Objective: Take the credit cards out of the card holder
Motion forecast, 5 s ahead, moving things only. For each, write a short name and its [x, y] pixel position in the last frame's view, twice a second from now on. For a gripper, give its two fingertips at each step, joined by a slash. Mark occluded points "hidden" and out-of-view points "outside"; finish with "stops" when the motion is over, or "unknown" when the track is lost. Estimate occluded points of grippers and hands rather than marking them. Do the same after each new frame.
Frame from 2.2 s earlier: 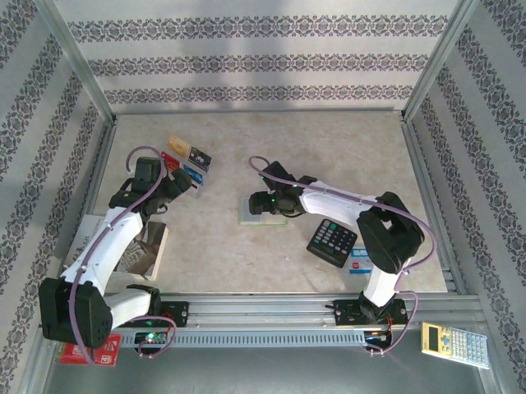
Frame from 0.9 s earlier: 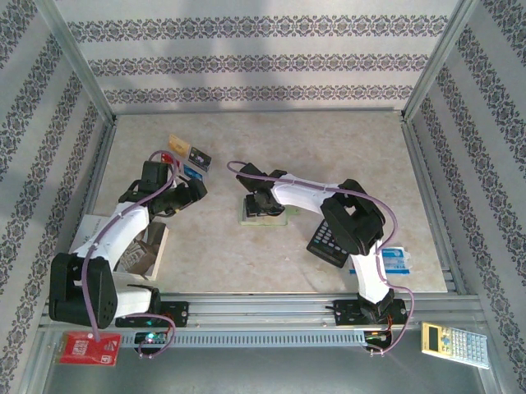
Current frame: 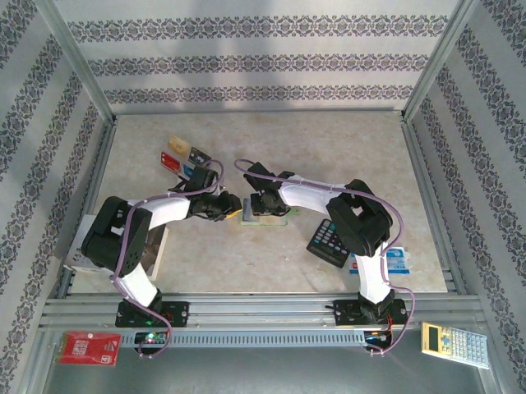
robot's left gripper: [238, 210]/[242, 207] [243, 213]/[246, 211] [246, 213]/[249, 212] [245, 213]/[250, 210] [244, 209]/[248, 207] [247, 213]/[250, 212] [251, 213]/[254, 211] [257, 207]/[262, 202] [274, 205]/[281, 200] [267, 204]/[275, 200] [270, 208]/[275, 205]
robot's right gripper: [259, 211]/[267, 210] [259, 211]/[267, 210] [259, 211]/[267, 210] [259, 211]/[267, 210] [260, 210]/[267, 210] [260, 210]/[267, 210] [261, 208]/[271, 209] [276, 199]/[288, 201] [291, 190]/[305, 194] [286, 188]/[299, 193] [282, 185]/[294, 190]

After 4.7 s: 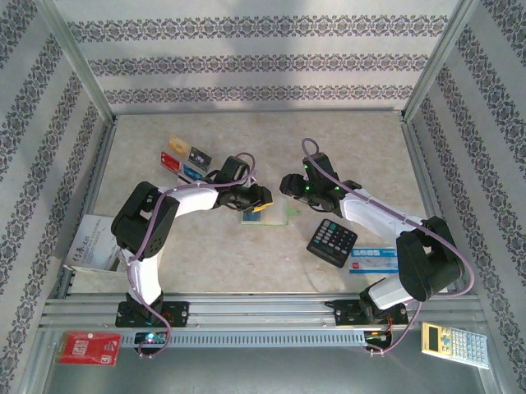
robot's left gripper: [267, 204]/[273, 201] [268, 208]/[275, 205] [239, 194]/[247, 190] [239, 207]/[245, 205] [242, 206]/[248, 205] [244, 208]/[252, 206] [244, 207]/[251, 206] stops
robot's right gripper: [283, 186]/[296, 191] [281, 186]/[291, 190] [266, 195]/[274, 199] [257, 204]/[261, 206] [257, 206]/[260, 207] [260, 204]/[263, 206] [261, 207]/[263, 208] stops

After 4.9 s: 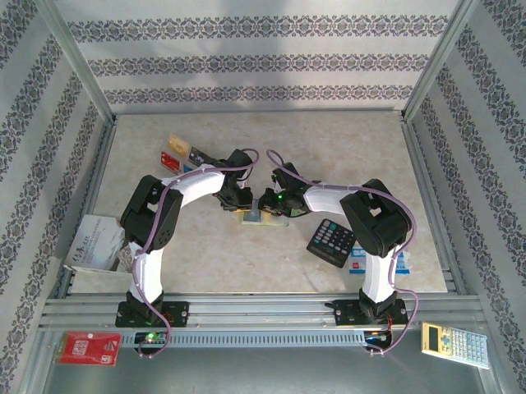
blue credit card: [252, 210] [252, 210] [253, 211] [256, 211] [261, 211] [262, 211] [261, 212] [267, 209] [274, 206] [276, 200] [268, 189]
robot's left gripper: [244, 209]/[248, 209] [244, 209]/[248, 209] [245, 210]/[249, 209] [246, 211]/[251, 210] [245, 211]/[251, 210] [244, 206]/[251, 204] [251, 211]/[255, 210] [251, 211]/[255, 210] [250, 211]/[255, 210] [243, 204]/[253, 200] [239, 192]/[253, 180]
robot's right gripper: [258, 209]/[260, 210] [258, 209]/[260, 209] [259, 209]/[259, 209] [263, 209]/[263, 209] [268, 207]/[268, 208] [269, 209]/[269, 209] [266, 210]/[270, 211] [264, 210]/[267, 211] [274, 208]/[274, 208] [283, 193]/[283, 193] [268, 179]/[268, 179]

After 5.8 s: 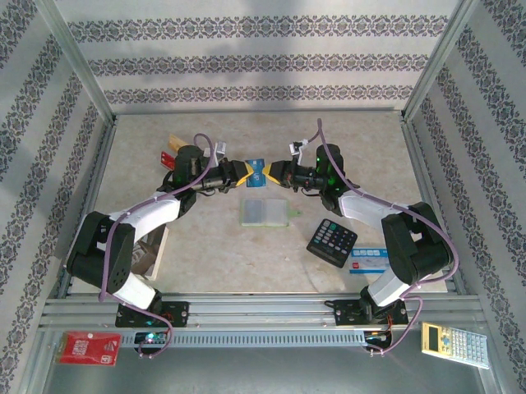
blue credit card: [256, 173] [223, 178] [197, 181] [194, 181] stops
robot's left gripper: [252, 170]/[253, 168] [233, 170]/[233, 170] [189, 176]/[189, 176] [179, 168]/[179, 168] [183, 170]/[183, 170] [187, 171]/[187, 171] [188, 172]/[191, 168] [187, 167]/[190, 162] [173, 180]/[185, 166] [166, 199]/[188, 180] [175, 194]/[198, 180]
robot's right gripper: [263, 171]/[263, 172] [273, 167]/[278, 174] [282, 179]/[299, 191] [285, 181]/[304, 192] [285, 180]/[305, 190] [285, 181]/[304, 192] [284, 182]/[304, 192] [284, 182]/[304, 193] [271, 192]/[291, 198] [251, 208]/[272, 206] [248, 214]/[269, 211]

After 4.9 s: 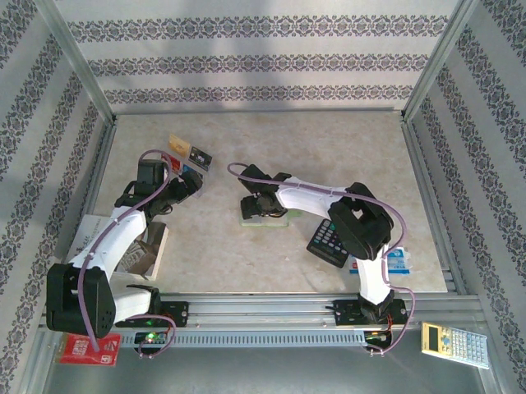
robot's left gripper: [175, 194]/[197, 179] [178, 194]/[200, 181] [180, 194]/[202, 181] [196, 198]/[211, 187] [236, 217]/[246, 211] [246, 212]/[251, 208] [249, 212]/[253, 209] [249, 213]/[252, 210] [249, 213]/[252, 211] [249, 213]/[251, 212] [246, 211]/[250, 208]
robot's right gripper: [248, 213]/[269, 209] [251, 214]/[271, 210] [256, 213]/[270, 210] [261, 211]/[269, 210] [262, 210]/[269, 209] [262, 210]/[269, 209] [262, 210]/[269, 209] [264, 209]/[271, 209] [262, 198]/[275, 198] [254, 200]/[274, 200] [263, 202]/[275, 202]

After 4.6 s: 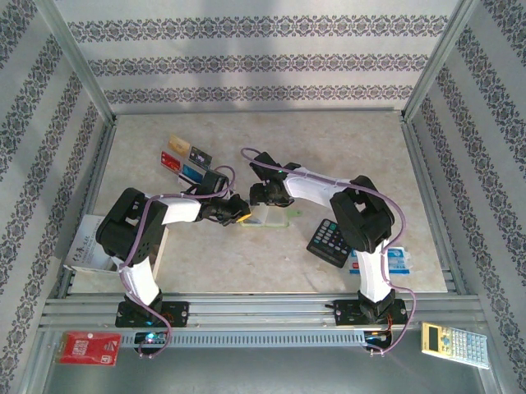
robot's left gripper: [250, 213]/[251, 212] [245, 212]/[250, 208] [249, 208]/[254, 205] [261, 208]/[266, 205] [268, 210]/[272, 208] [260, 202]/[264, 200] [234, 203]/[240, 200] [244, 204]/[249, 203] [245, 208]/[251, 207] stops
robot's right gripper: [256, 200]/[274, 200] [265, 202]/[276, 202] [269, 198]/[280, 198] [289, 192]/[300, 194] [286, 188]/[296, 191] [280, 187]/[289, 190] [265, 194]/[273, 198] [261, 206]/[265, 209] stops

